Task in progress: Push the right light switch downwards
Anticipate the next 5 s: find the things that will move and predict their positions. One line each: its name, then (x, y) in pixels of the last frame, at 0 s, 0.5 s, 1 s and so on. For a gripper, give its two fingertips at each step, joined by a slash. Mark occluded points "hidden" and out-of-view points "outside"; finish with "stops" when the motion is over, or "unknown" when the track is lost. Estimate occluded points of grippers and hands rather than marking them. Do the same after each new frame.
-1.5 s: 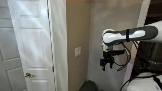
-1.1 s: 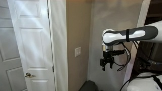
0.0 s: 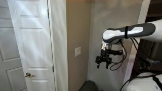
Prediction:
gripper: (107, 69)/(98, 68) (100, 63)/(93, 60) (96, 58)/(90, 53) (92, 54)/(89, 50) (89, 51)/(88, 50) (87, 48)/(87, 48) (85, 50)/(85, 50) (83, 53)/(83, 53) (81, 52)/(81, 52) (81, 52)/(81, 52) (80, 52)/(80, 52)

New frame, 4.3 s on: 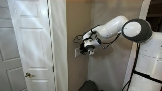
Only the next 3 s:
gripper: (81, 52)/(81, 52) (80, 52)/(80, 52) (80, 53)/(80, 53) (81, 54)/(81, 54) (83, 55)/(83, 54) stops

